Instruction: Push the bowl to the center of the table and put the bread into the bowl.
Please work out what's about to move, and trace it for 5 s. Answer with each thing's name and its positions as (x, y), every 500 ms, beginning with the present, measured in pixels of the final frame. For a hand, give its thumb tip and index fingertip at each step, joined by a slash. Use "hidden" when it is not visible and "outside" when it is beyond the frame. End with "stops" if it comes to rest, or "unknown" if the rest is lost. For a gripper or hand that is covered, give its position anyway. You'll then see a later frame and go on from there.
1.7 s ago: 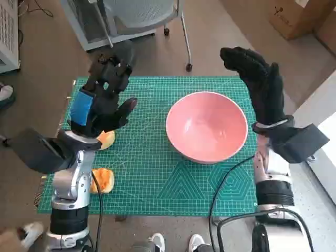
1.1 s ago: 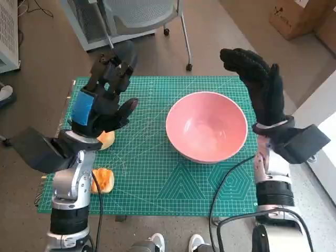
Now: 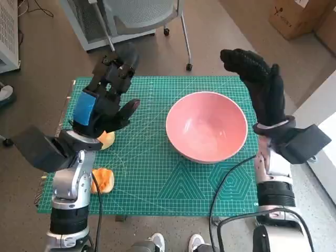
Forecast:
pink bowl: (206, 128) (206, 128) (206, 128) (206, 128) (206, 128) (206, 128) (195, 129) (185, 130) (176, 131) stops
left robot hand: (138, 101)/(132, 70) (137, 100)/(131, 70) (137, 100)/(130, 69) (136, 101)/(128, 70) (135, 102)/(127, 70) (133, 103)/(125, 70) (128, 107)/(120, 72) (124, 110)/(116, 73) (119, 113)/(111, 74) (116, 113)/(108, 72) (113, 114)/(106, 69)
right robot hand: (275, 66)/(222, 53) (282, 65)/(233, 56) (289, 65)/(244, 60) (283, 71)/(245, 70) (269, 82)/(240, 84) (255, 92)/(235, 98) (240, 86)/(220, 93) (226, 80)/(205, 88) (217, 73)/(194, 81) (229, 61)/(198, 62) (241, 48)/(203, 44)

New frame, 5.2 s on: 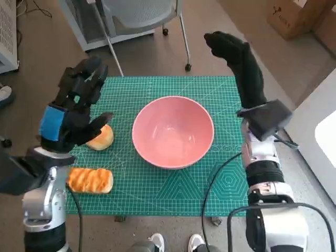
long striped bread: (91, 180) (91, 180) (91, 180) (91, 180) (91, 180) (91, 180) (91, 180) (91, 180) (90, 182) (89, 184) (88, 166)
left robot hand: (111, 114)/(104, 68) (93, 141)/(94, 68) (85, 182)/(102, 110) (85, 192)/(104, 127) (85, 201)/(107, 144) (86, 206)/(109, 155) (90, 202)/(111, 158) (92, 198)/(111, 161) (91, 197)/(110, 167) (90, 196)/(108, 173) (89, 181)/(107, 154)
right robot hand: (246, 44)/(205, 36) (255, 45)/(205, 30) (252, 48)/(204, 36) (252, 48)/(203, 36) (251, 48)/(202, 37) (252, 47)/(203, 37) (253, 47)/(204, 36) (254, 47)/(204, 36) (254, 48)/(204, 37) (255, 48)/(204, 37) (255, 51)/(205, 40)

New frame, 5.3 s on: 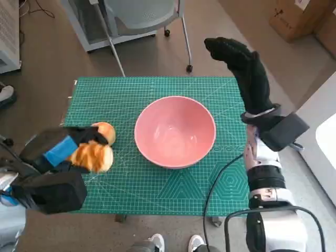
long striped bread: (87, 156) (107, 124) (155, 109) (176, 116) (177, 121) (177, 131) (178, 139) (182, 137) stops
left robot hand: (88, 171)/(107, 143) (108, 141)/(129, 111) (151, 124)/(177, 99) (174, 130)/(200, 109) (173, 134)/(201, 109) (166, 135)/(201, 96) (147, 135)/(178, 79) (112, 130)/(133, 67) (101, 136)/(120, 83) (98, 141)/(117, 96) (97, 144)/(113, 101)
right robot hand: (255, 52)/(206, 41) (257, 54)/(208, 42) (261, 57)/(213, 45) (273, 64)/(224, 48) (280, 65)/(229, 49) (275, 67)/(225, 51) (269, 68)/(221, 54) (262, 67)/(216, 55) (260, 63)/(213, 51) (260, 62)/(213, 51) (265, 61)/(218, 50)

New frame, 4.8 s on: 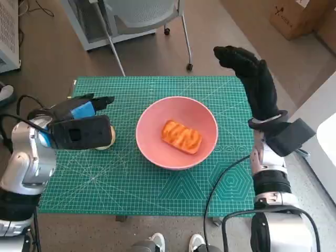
round bread bun: (100, 136) (100, 136) (100, 136) (100, 136) (102, 134) (103, 119) (103, 100) (146, 103) (178, 118) (186, 121) (194, 124)
left robot hand: (98, 143)/(114, 99) (96, 145)/(112, 104) (97, 148)/(113, 111) (100, 151)/(115, 119) (102, 150)/(117, 122) (100, 134)/(118, 108) (97, 114)/(119, 90) (138, 117)/(162, 91) (171, 131)/(197, 110) (175, 134)/(200, 101) (180, 136)/(202, 92)
right robot hand: (263, 61)/(215, 50) (269, 62)/(221, 50) (271, 63)/(222, 51) (272, 64)/(223, 52) (272, 64)/(222, 52) (271, 64)/(221, 53) (270, 66)/(221, 54) (267, 67)/(218, 55) (266, 68)/(218, 56) (268, 68)/(219, 56) (269, 69)/(220, 56)

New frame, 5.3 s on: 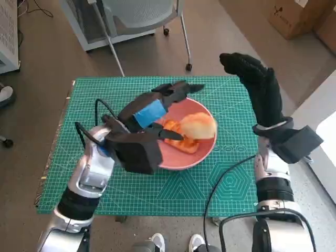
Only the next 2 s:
round bread bun: (198, 126) (194, 138) stops
left robot hand: (182, 138)/(204, 87) (175, 129)/(182, 62) (144, 96)/(130, 37) (135, 90)/(124, 36) (130, 87)/(120, 36)
right robot hand: (270, 69)/(221, 57) (269, 69)/(220, 56) (272, 68)/(222, 55) (278, 64)/(224, 49) (281, 61)/(226, 46)

